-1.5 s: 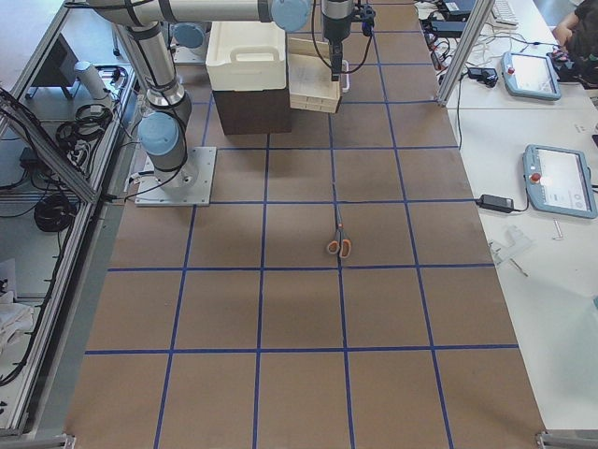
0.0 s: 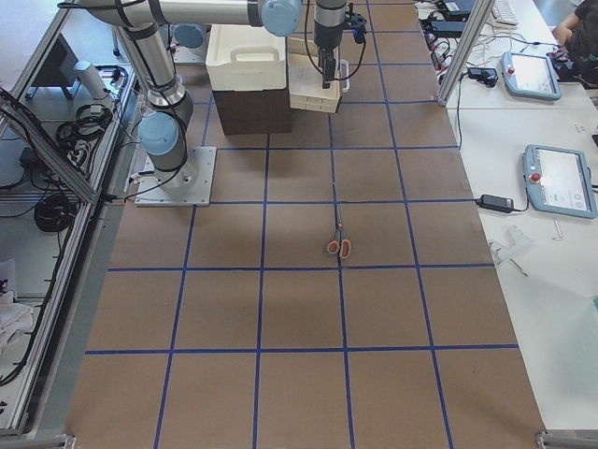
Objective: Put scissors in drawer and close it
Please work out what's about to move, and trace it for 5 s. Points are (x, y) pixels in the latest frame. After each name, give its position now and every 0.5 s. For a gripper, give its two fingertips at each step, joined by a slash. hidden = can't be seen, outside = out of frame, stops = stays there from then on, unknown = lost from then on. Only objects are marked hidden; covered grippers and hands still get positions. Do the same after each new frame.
orange-handled scissors: (339, 238) (339, 238) (339, 238) (339, 238) (339, 238) (339, 238) (339, 238) (339, 238) (342, 227) (347, 207) (352, 186)
left gripper: (326, 88)/(324, 70) (337, 125)/(322, 110) (347, 162)/(320, 151) (354, 192)/(322, 185) (357, 215)/(327, 213) (358, 229)/(328, 229) (355, 233)/(329, 233) (350, 234)/(332, 234) (350, 224)/(337, 224) (354, 204)/(343, 204) (358, 183)/(348, 183)

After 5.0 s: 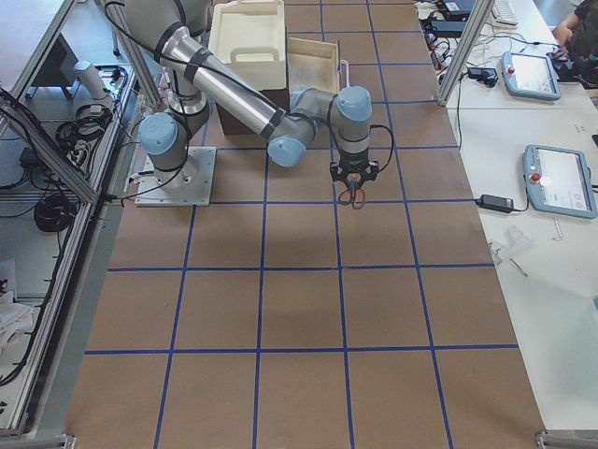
orange-handled scissors: (352, 188) (344, 143) (336, 97) (328, 74) (320, 73) (312, 72) (311, 79) stops
left gripper: (358, 185)/(349, 185) (350, 140)/(341, 139) (342, 94)/(334, 93) (334, 71)/(326, 70) (326, 70)/(317, 68) (318, 68)/(309, 67) (319, 73)/(305, 71) (331, 66)/(311, 63) (343, 59)/(318, 54) (346, 61)/(323, 50) (337, 66)/(320, 51)

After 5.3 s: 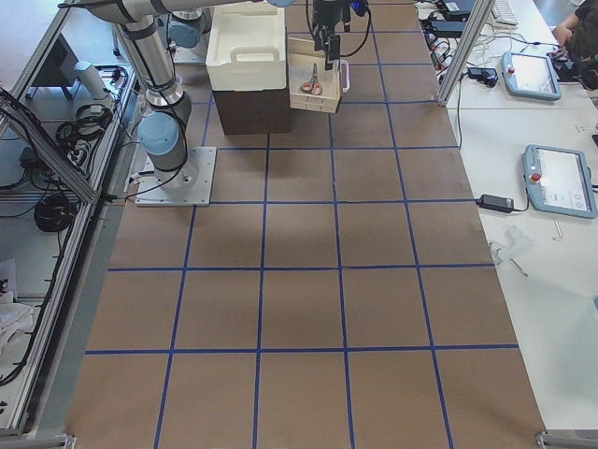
right gripper: (348, 32)/(346, 22) (351, 45)/(349, 34) (354, 58)/(353, 46) (357, 71)/(357, 58) (358, 79)/(357, 66) (359, 87)/(357, 74) (356, 96)/(354, 83) (352, 99)/(351, 86) (349, 97)/(348, 85) (344, 93)/(344, 82) (336, 87)/(336, 76)

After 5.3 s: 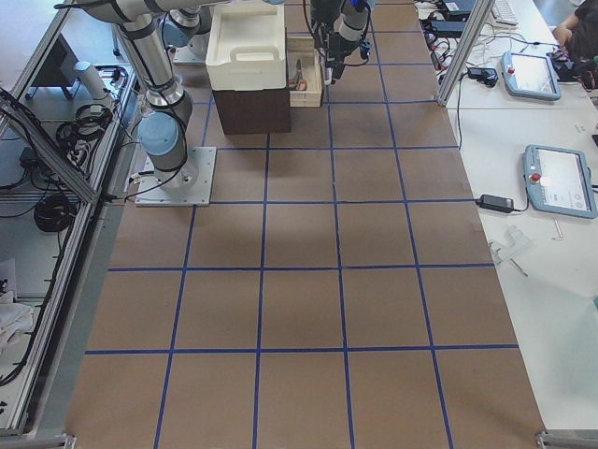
wooden drawer with white handle: (299, 72) (288, 71) (278, 71) (271, 69) stops
right gripper: (333, 83)/(333, 73) (322, 80)/(322, 70) (312, 77)/(312, 66) (304, 75)/(304, 64) (300, 74)/(300, 62) (301, 70)/(301, 58) (312, 58)/(310, 46) outside outside outside outside

